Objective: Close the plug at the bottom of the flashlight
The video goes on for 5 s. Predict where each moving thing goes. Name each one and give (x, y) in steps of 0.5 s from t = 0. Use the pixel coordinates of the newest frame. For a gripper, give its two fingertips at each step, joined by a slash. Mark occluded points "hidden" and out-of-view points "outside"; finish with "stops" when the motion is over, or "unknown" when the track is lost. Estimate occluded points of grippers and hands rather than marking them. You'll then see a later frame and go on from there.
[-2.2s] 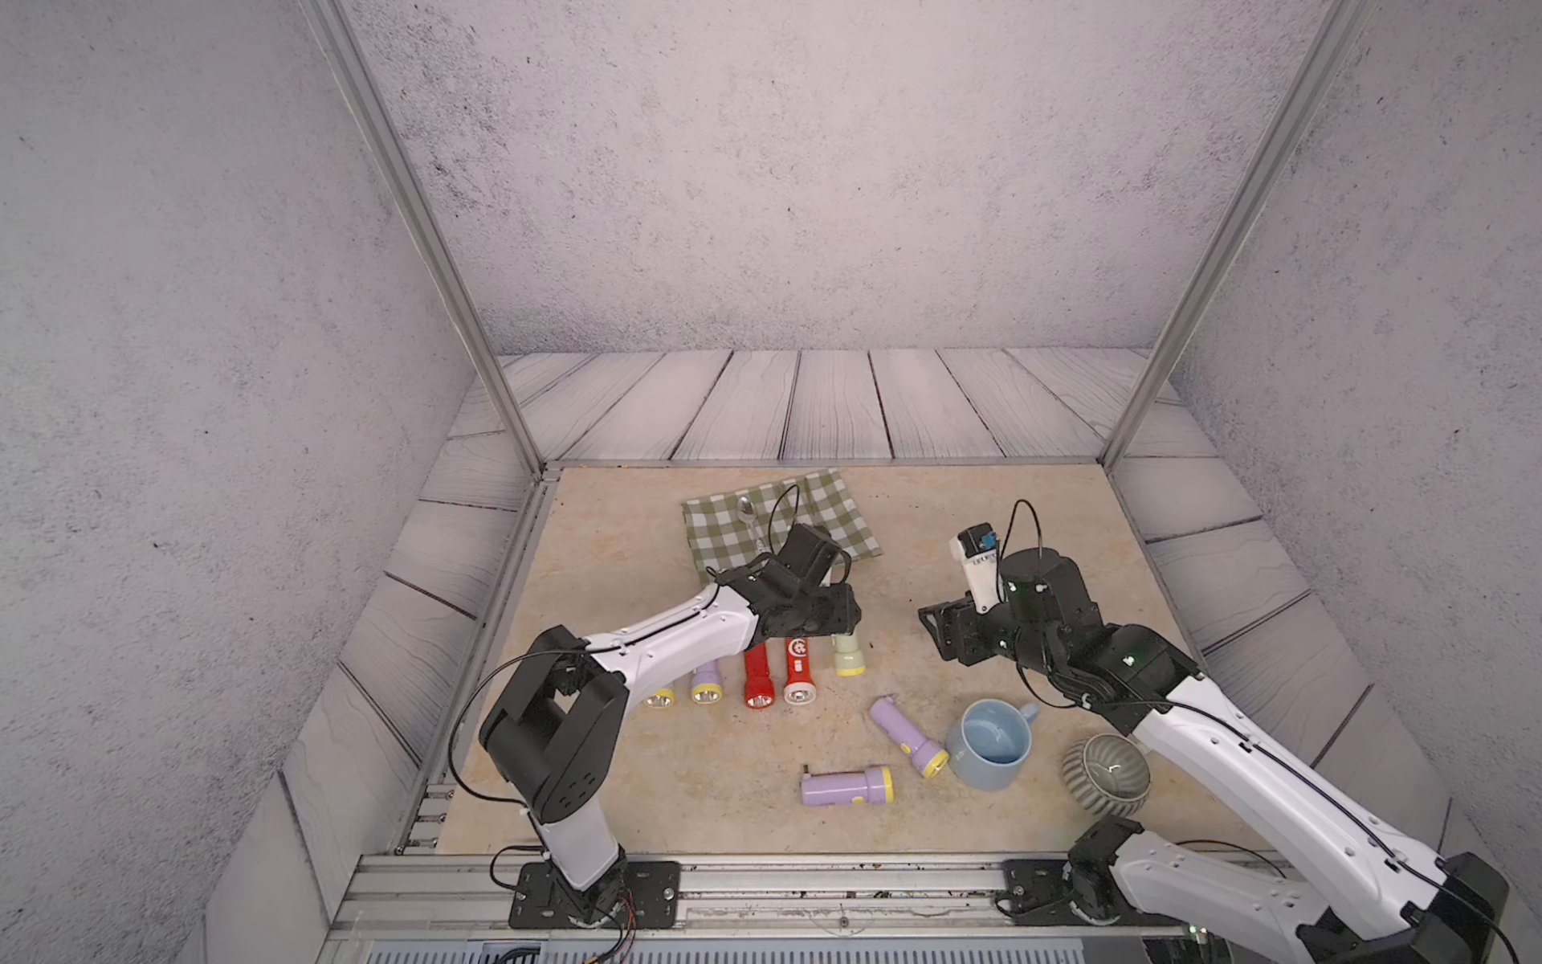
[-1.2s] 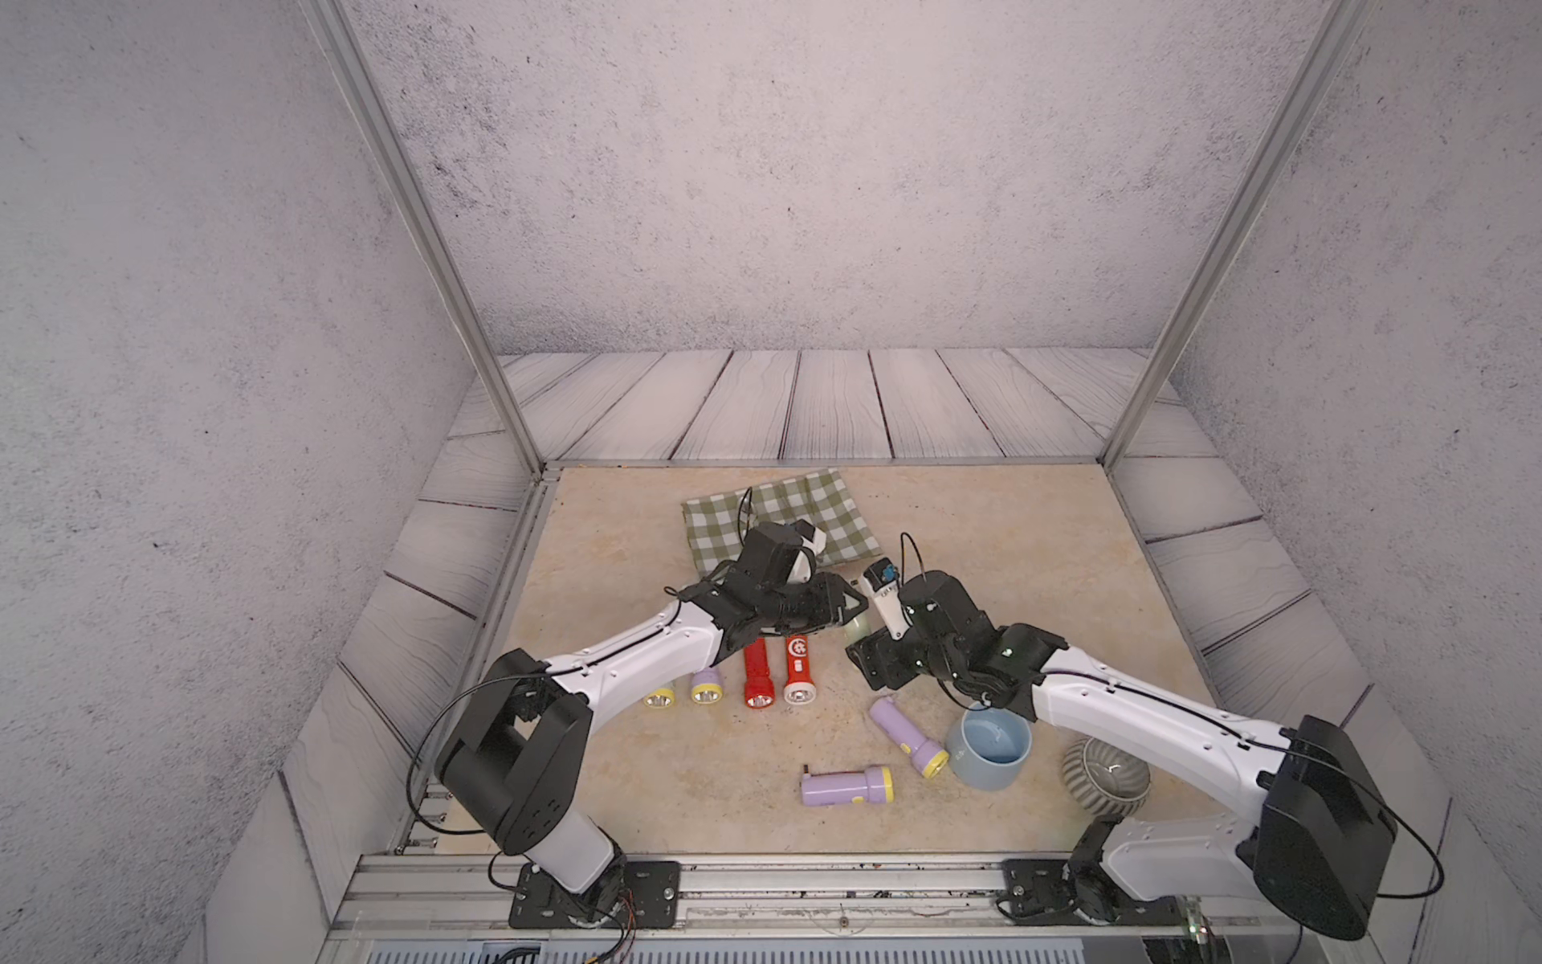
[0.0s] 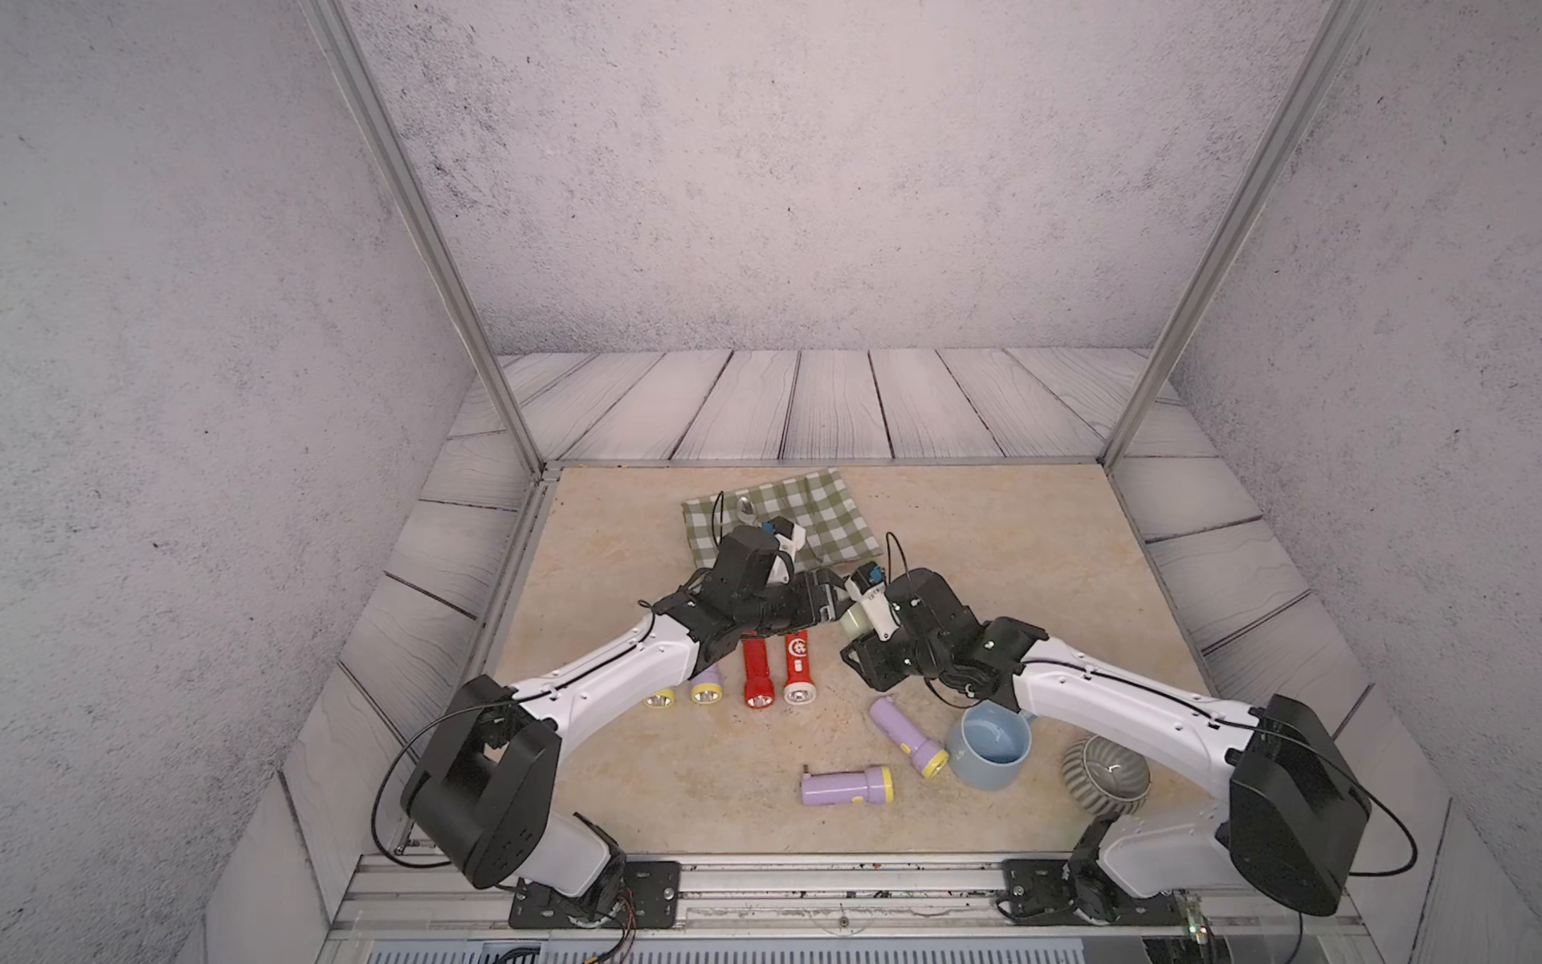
pale green flashlight: (853, 622) (858, 634) (848, 642) (838, 650) (831, 653) (838, 652) (857, 649) stops
robot's left gripper: (822, 604)/(858, 593) (738, 587)/(789, 568) (660, 592)/(717, 571) (664, 598)/(722, 579) (667, 603)/(725, 587) (669, 600)/(728, 585) (684, 603)/(740, 596) (715, 633)/(763, 629) (698, 648)/(749, 642) (675, 653)/(729, 642) (668, 651)/(722, 638)
robot's right gripper: (844, 655)/(866, 642) (851, 676)/(875, 665) (836, 681)/(861, 674) (832, 685)/(857, 680) (817, 680)/(855, 676) (827, 684)/(866, 679) (848, 710)/(887, 686) (870, 795)/(900, 752) (837, 799)/(858, 744) (814, 816)/(829, 763) (818, 795)/(832, 753)

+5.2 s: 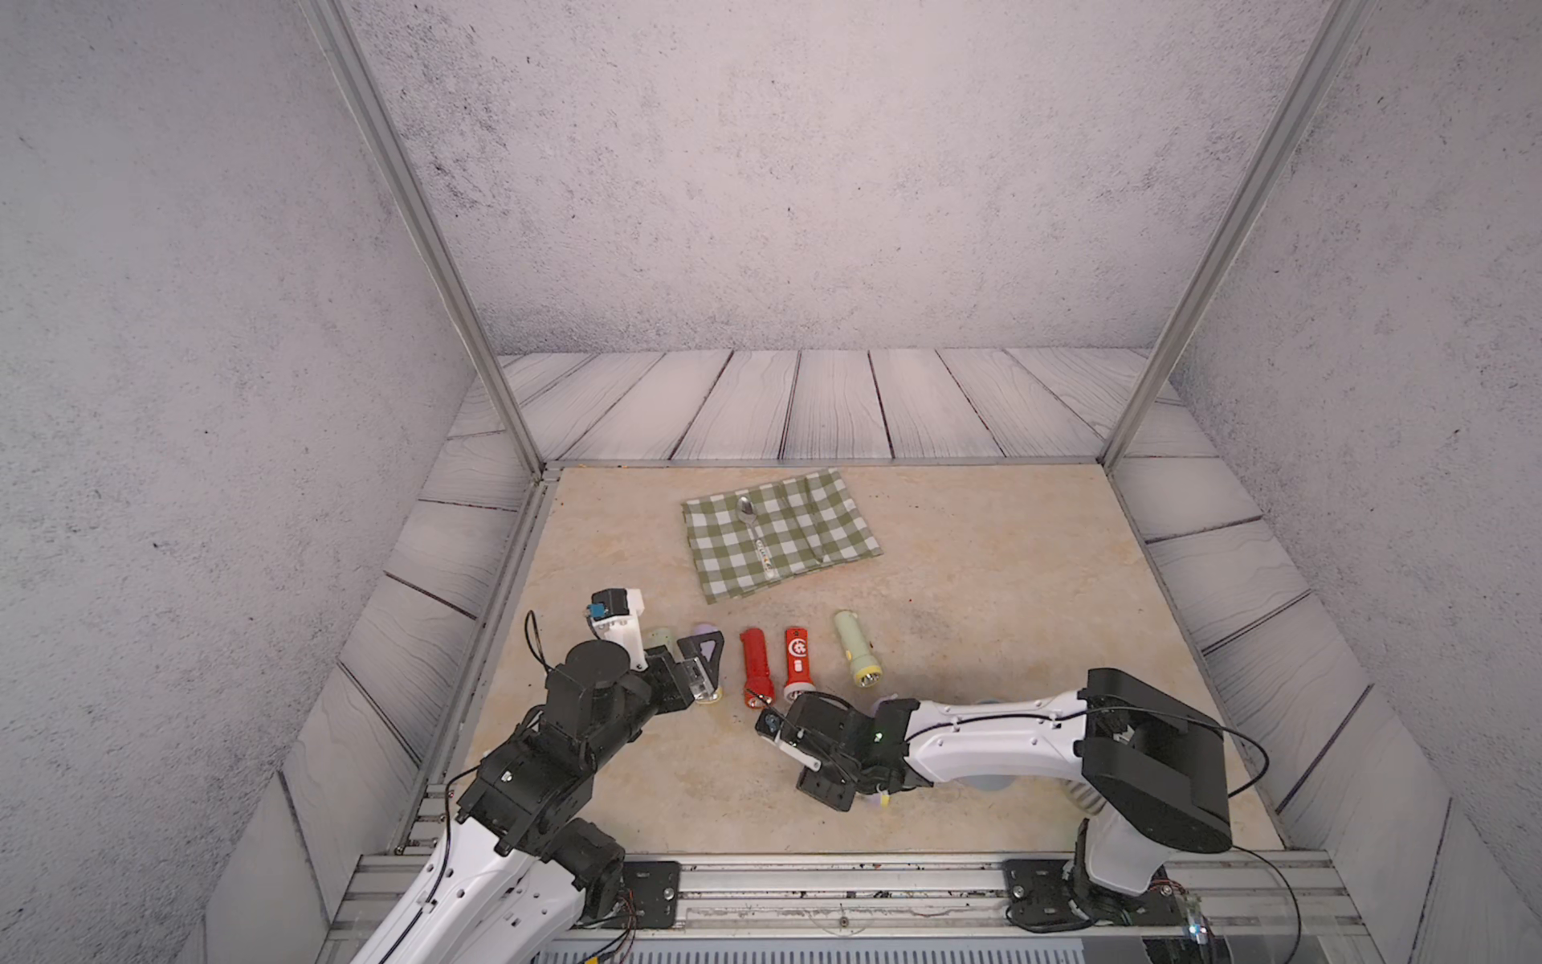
purple flashlight with yellow rim: (846, 783) (843, 761) (848, 705) (871, 602) (872, 575) (870, 567) (875, 569) (870, 574) (851, 629) (833, 672) (827, 668)
robot's left gripper: (667, 650)/(720, 637) (668, 651)/(721, 637) (669, 648)/(721, 637) (750, 622)/(787, 632) (846, 620)/(875, 657) (861, 584)/(897, 621) (894, 589)/(909, 605) (881, 585)/(901, 608) (854, 624)/(870, 656) (829, 668)/(838, 707) (823, 663)/(832, 699)
robot's right gripper: (809, 782)/(824, 746) (809, 757)/(822, 735) (808, 699)/(824, 681) (841, 571)/(859, 560) (846, 538)/(860, 528) (845, 532)/(855, 523) (853, 533)/(862, 522) (862, 550)/(882, 526) (892, 565)/(921, 538) (877, 600)/(894, 571) (870, 649)/(886, 612)

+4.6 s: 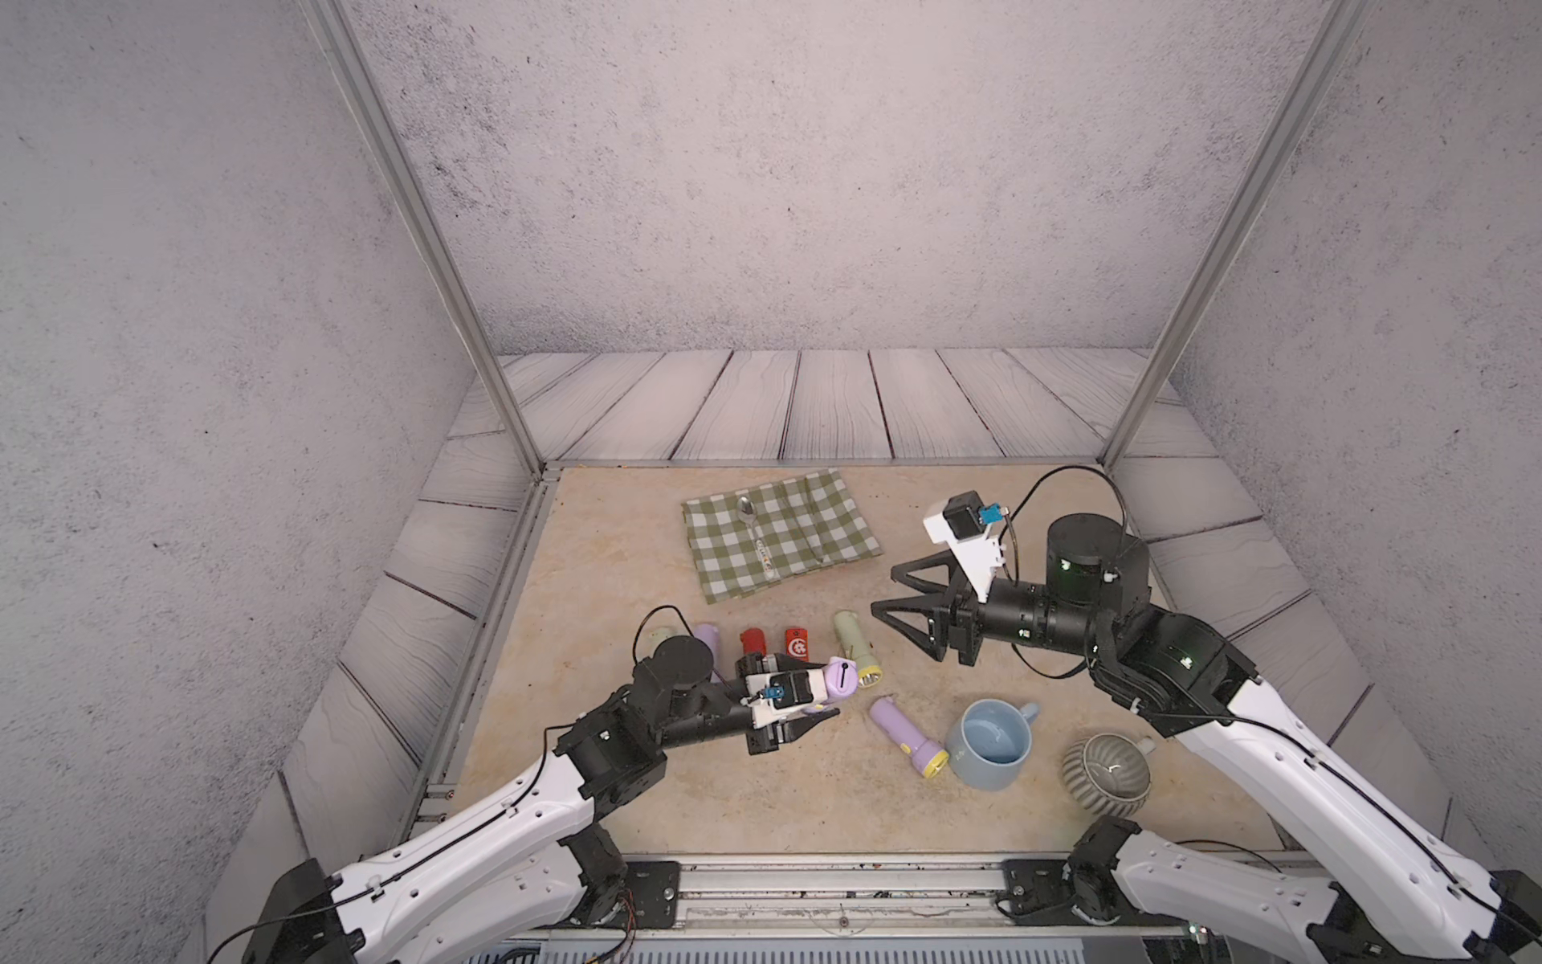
purple flashlight with yellow rim: (829, 682) (826, 663) (826, 663) (824, 662) (820, 661) (815, 658) (818, 653) (822, 643) (822, 633) (822, 625) (824, 618)
robot's left gripper: (829, 670)/(837, 710) (822, 659)/(831, 695) (823, 661)/(831, 697) (825, 660)/(832, 695) (824, 658)/(832, 693) (818, 659)/(826, 693) (820, 655)/(828, 689) (825, 646)/(834, 680) (831, 636)/(840, 670) stops
robot's right gripper: (872, 609)/(891, 575) (872, 649)/(889, 612) (844, 678)/(859, 629) (833, 665)/(845, 624) (830, 659)/(839, 628) (825, 651)/(828, 643) (829, 653)/(829, 652) (856, 645)/(880, 600) (842, 640)/(868, 594) (819, 634)/(841, 594) (806, 625)/(819, 601)

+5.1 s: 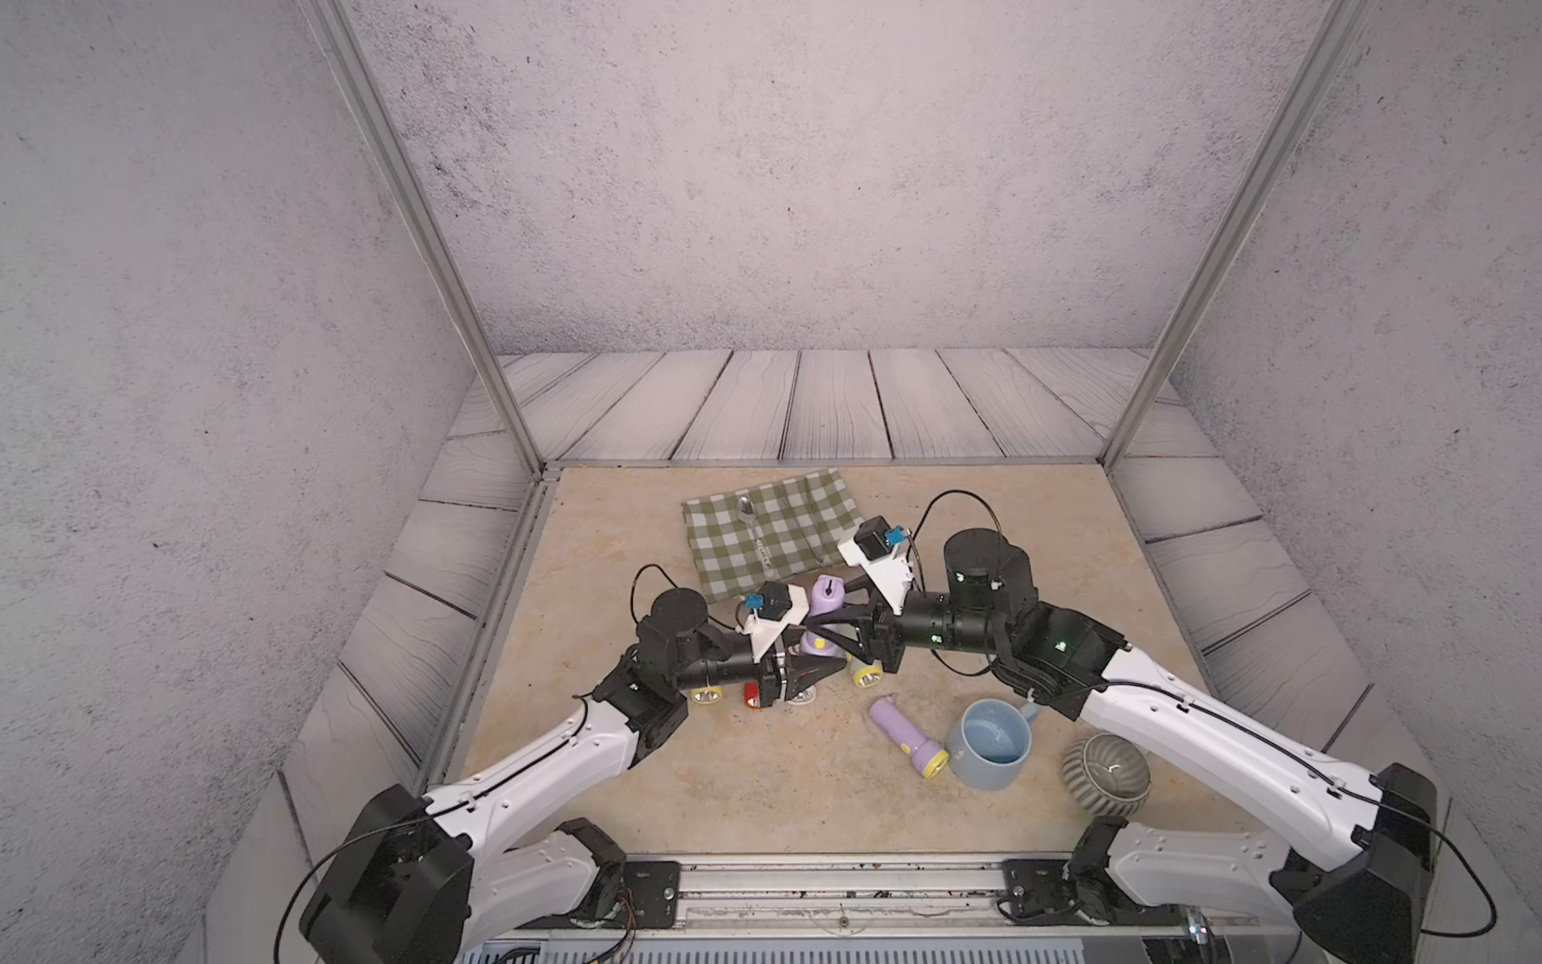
purple flashlight with yellow rim: (824, 617) (833, 603) (871, 586) (901, 617) (902, 632) (903, 648) stops
robot's left gripper: (837, 629)/(846, 661) (831, 601)/(854, 666) (797, 592)/(831, 656) (759, 575)/(810, 626) (766, 581)/(812, 630) (767, 583)/(813, 632) (762, 580)/(811, 626) (741, 575)/(796, 609) (729, 580)/(784, 610) stops
robot's right gripper: (807, 622)/(819, 601) (806, 610)/(818, 591) (855, 571)/(875, 561) (890, 621)/(910, 613) (890, 643)/(910, 638) (885, 644)/(913, 639) (881, 612)/(916, 606) (879, 687)/(911, 659) (905, 748)/(937, 720) (908, 770)/(942, 745) (897, 784)/(930, 758)

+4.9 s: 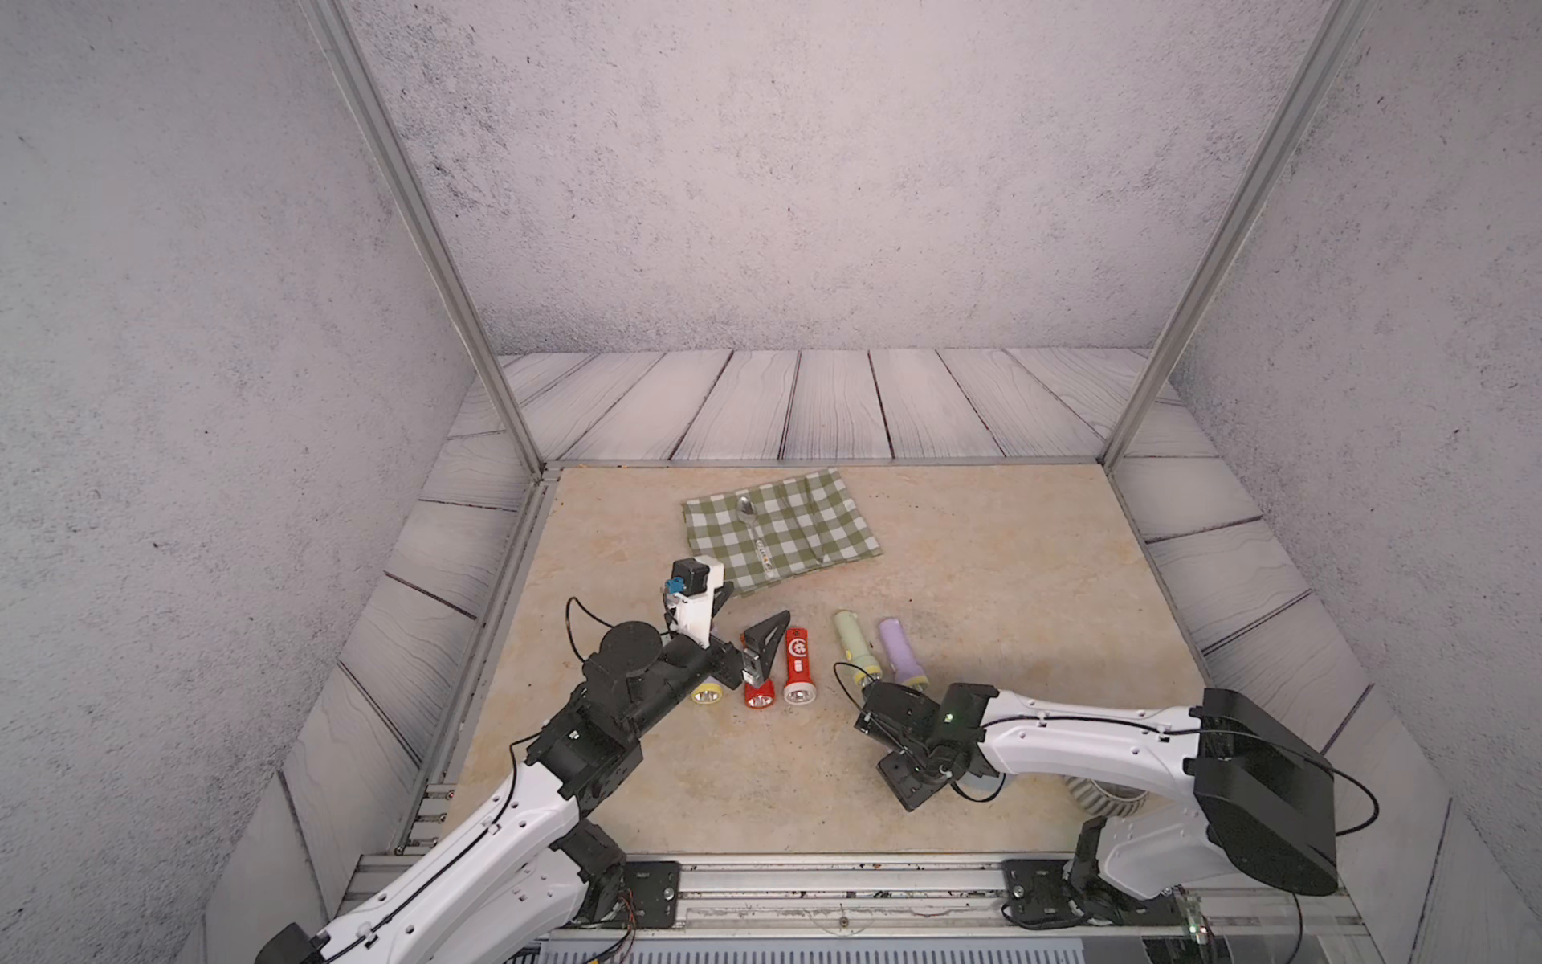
purple flashlight with yellow rim: hidden hidden (865, 684) (867, 643) (866, 616) (864, 610) (856, 608) (840, 603) (820, 615) stops
robot's left gripper: (733, 586)/(787, 614) (733, 589)/(787, 617) (732, 590)/(787, 623) (771, 597)/(813, 644) (803, 565)/(838, 619) (845, 566)/(870, 615) (869, 578)/(878, 602) (847, 576)/(861, 601) (820, 590)/(838, 615) stops
robot's right gripper: (898, 784)/(931, 757) (893, 782)/(918, 763) (876, 762)/(899, 742) (867, 671)/(892, 647) (863, 645)/(889, 619) (857, 644)/(883, 617) (856, 643)/(880, 616) (851, 643)/(888, 606) (854, 633)/(885, 597) (817, 623)/(843, 584) (794, 614)/(820, 577)

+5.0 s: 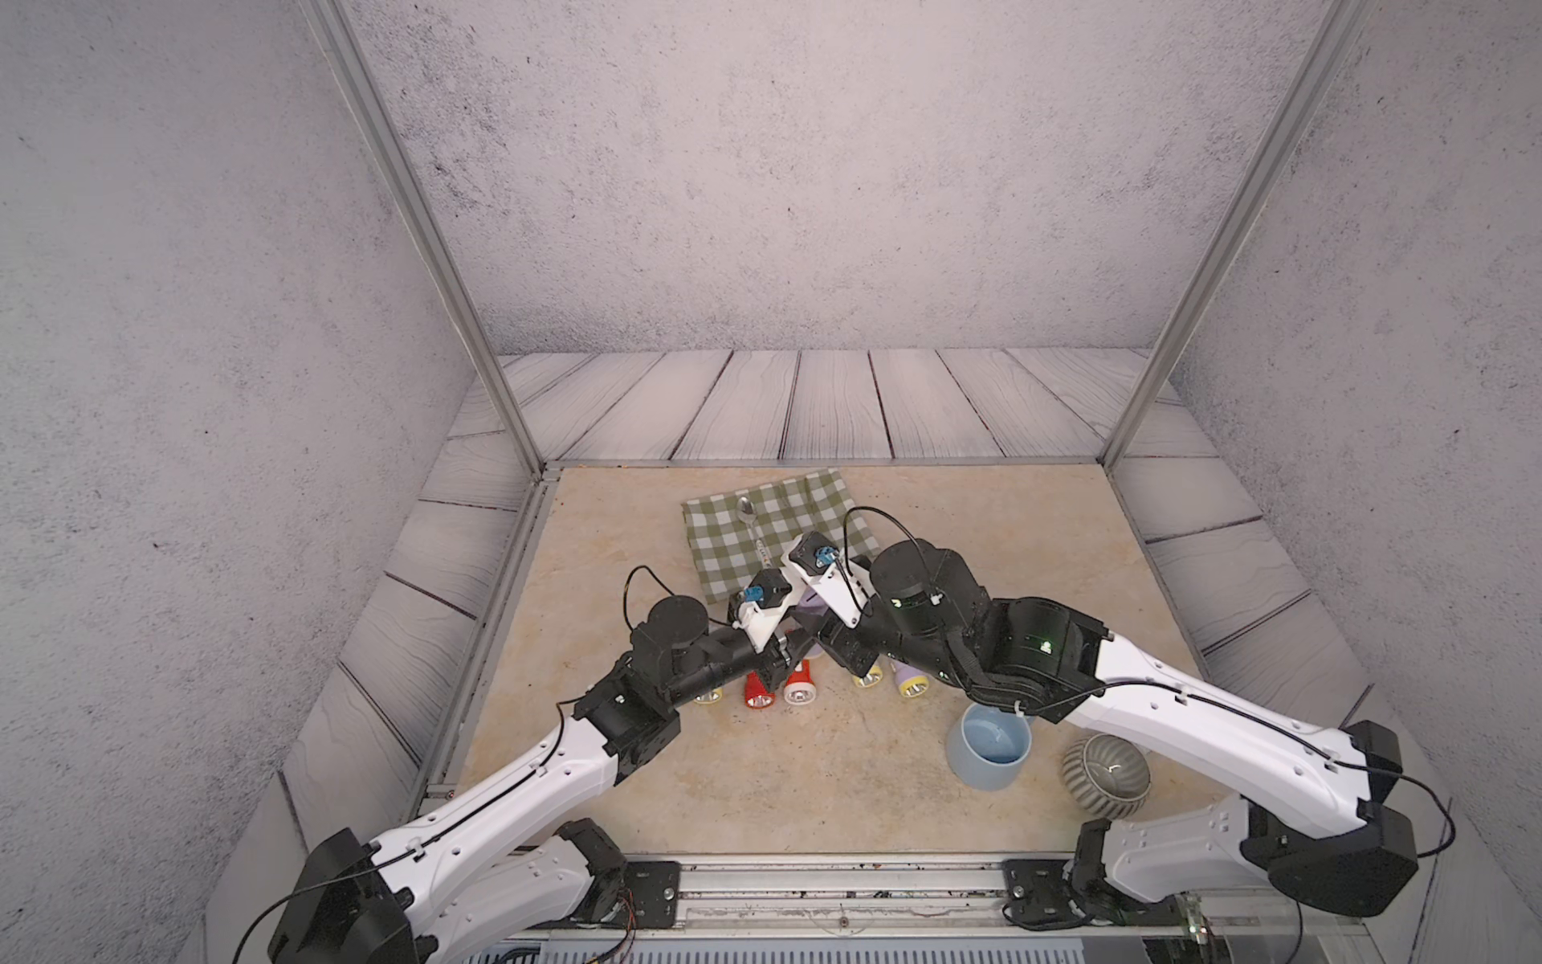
robot's right gripper: (794, 614)/(820, 577) (798, 612)/(824, 580) (797, 613)/(817, 588) (792, 617)/(802, 604) (799, 626)/(819, 593) (800, 624)/(819, 590) (802, 620)/(822, 587) (804, 616)/(816, 597) (797, 617)/(803, 608) (790, 622)/(791, 620) (845, 651)/(852, 640)

